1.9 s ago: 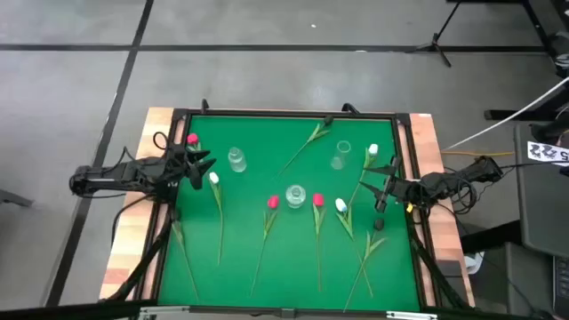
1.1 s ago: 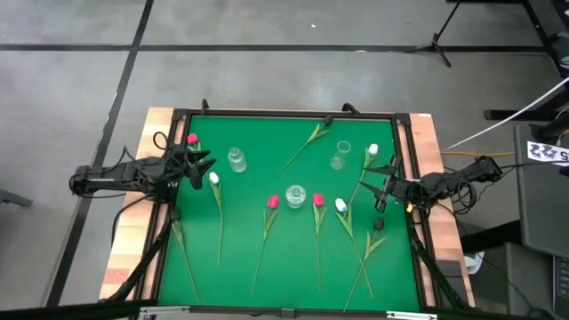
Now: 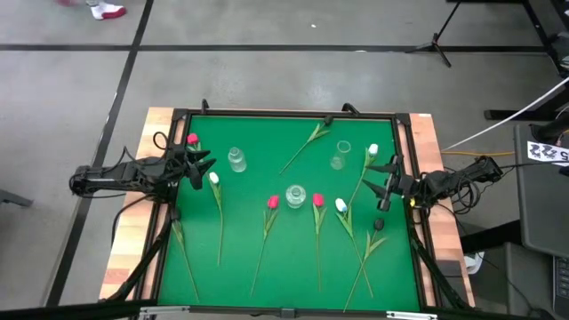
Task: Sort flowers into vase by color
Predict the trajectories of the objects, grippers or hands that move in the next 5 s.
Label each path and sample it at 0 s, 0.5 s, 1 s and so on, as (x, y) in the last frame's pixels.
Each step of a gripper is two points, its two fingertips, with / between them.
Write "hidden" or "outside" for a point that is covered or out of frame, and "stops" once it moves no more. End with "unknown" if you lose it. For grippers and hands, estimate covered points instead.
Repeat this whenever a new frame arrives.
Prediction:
robot's right gripper: (361, 181)/(364, 168) (371, 168)/(374, 157) (375, 152)/(382, 144) (394, 147)/(397, 136) (368, 180)/(365, 162) (341, 250)/(339, 238) (336, 237)/(344, 228) (316, 235)/(328, 223) (313, 220)/(327, 209) (315, 229)/(329, 219) (320, 225)/(326, 222)

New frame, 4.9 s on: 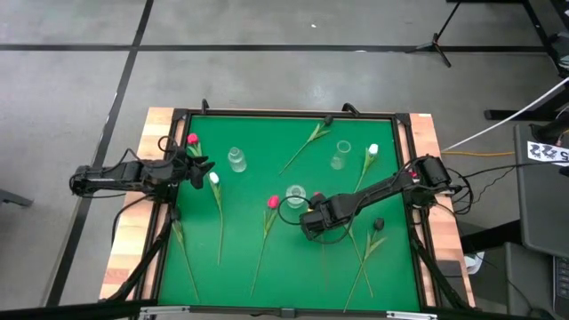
pink tulip: (320, 232) (323, 229) (330, 212) (352, 159) (372, 128) (357, 120) (346, 115) (349, 113) (367, 113) stops
robot's left gripper: (208, 158)/(214, 164) (208, 158)/(214, 164) (208, 159)/(214, 164) (207, 159)/(214, 164) (207, 159)/(214, 164) (207, 159)/(214, 164) (207, 159)/(214, 164) (213, 151)/(212, 157) stops
robot's right gripper: (319, 227)/(327, 222) (321, 224)/(323, 224) (326, 206)/(327, 206) (349, 148)/(349, 148) (379, 117)/(380, 117) (348, 124)/(349, 123) (343, 108)/(344, 106) (346, 110)/(347, 109) (367, 107)/(368, 106) (359, 110)/(360, 109) (366, 115)/(366, 114)

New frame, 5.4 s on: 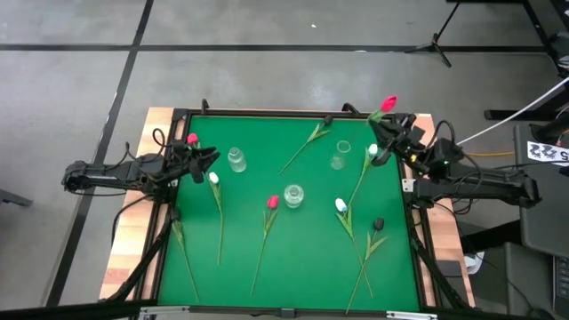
pink tulip: (374, 119) (363, 125) (351, 131) (343, 135) (337, 132) stops
pink tulip: (266, 236) (266, 236) (266, 236) (266, 236) (266, 236) (266, 236) (266, 236) (266, 236) (266, 236) (263, 235) (255, 227)
robot's left gripper: (216, 149)/(220, 154) (216, 149)/(220, 154) (216, 150)/(220, 155) (216, 150)/(220, 155) (216, 150)/(220, 155) (225, 174)/(226, 180) (241, 189)/(245, 194) (257, 209)/(266, 214) (263, 214)/(273, 219) (266, 214)/(271, 218) (270, 213)/(271, 213)
robot's right gripper: (369, 121)/(369, 120) (361, 125)/(361, 124) (346, 132)/(347, 132) (343, 136)/(350, 128) (356, 136)/(363, 125) (352, 151)/(353, 141) (349, 158)/(349, 148) stops

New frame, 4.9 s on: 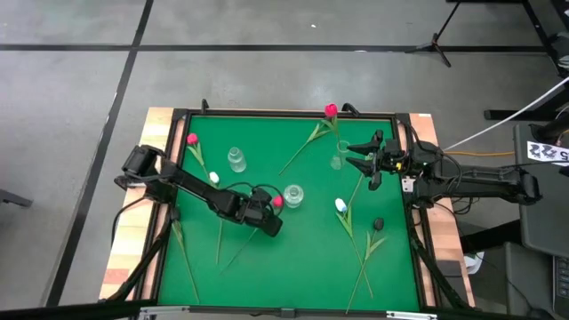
pink tulip: (255, 230) (255, 216) (264, 186) (272, 157) (278, 138) (280, 135) stops
robot's left gripper: (270, 214)/(270, 214) (267, 197)/(267, 197) (275, 162)/(275, 162) (278, 137)/(278, 137) (279, 127)/(279, 128) (281, 124)/(282, 125) stops
robot's right gripper: (346, 158)/(347, 148) (346, 158)/(347, 148) (352, 158)/(352, 147) (334, 158)/(333, 145) (304, 160)/(303, 143) (286, 154)/(285, 136) (283, 152)/(283, 134) (282, 148)/(283, 130) (280, 146)/(280, 133) (277, 144)/(278, 135) (275, 141)/(275, 139)

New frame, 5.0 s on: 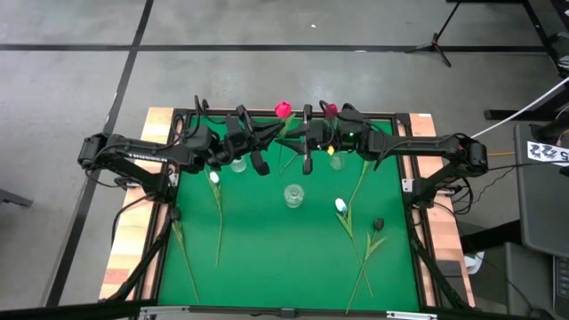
pink tulip: (282, 132) (281, 136) (282, 136) (322, 122) (365, 115) (360, 124) (358, 127) (355, 129) (343, 137) (335, 143) (335, 144)
robot's left gripper: (283, 123)/(283, 124) (284, 129)/(284, 130) (275, 138)/(276, 144) (271, 135)/(273, 148) (271, 135)/(272, 148) (270, 135)/(272, 147) (270, 133)/(272, 146) (269, 134)/(272, 147) (268, 130)/(271, 142) (250, 136)/(257, 144) (199, 147)/(210, 145)
robot's right gripper: (275, 141)/(275, 139) (275, 140)/(275, 140) (275, 140)/(275, 139) (313, 119)/(313, 119) (354, 117)/(354, 116) (352, 123)/(352, 122) (350, 128)/(351, 126) (349, 129)/(350, 127) (342, 137)/(345, 132) (339, 138)/(346, 127) (339, 137)/(346, 126)

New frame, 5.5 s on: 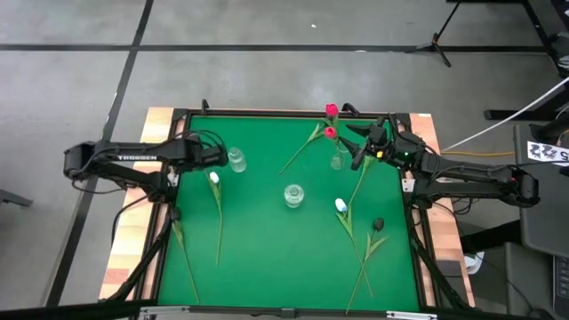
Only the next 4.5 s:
pink tulip: (201, 162) (201, 162) (203, 161) (206, 157) (212, 138) (215, 101) (221, 81) (242, 81) (267, 85) (282, 88)
robot's left gripper: (201, 161)/(211, 159) (200, 164)/(209, 160) (203, 165)/(209, 162) (209, 162)/(209, 162) (213, 144)/(213, 144) (218, 112)/(218, 112) (227, 94)/(227, 94) (255, 105)/(255, 106) (277, 105)/(277, 105) (284, 109)/(284, 109)
robot's right gripper: (339, 137)/(346, 126) (339, 137)/(346, 126) (339, 137)/(346, 126) (339, 137)/(346, 126) (339, 137)/(346, 126) (339, 135)/(346, 124) (344, 133)/(348, 120) (337, 131)/(340, 116) (325, 133)/(327, 117) (312, 129)/(313, 113)

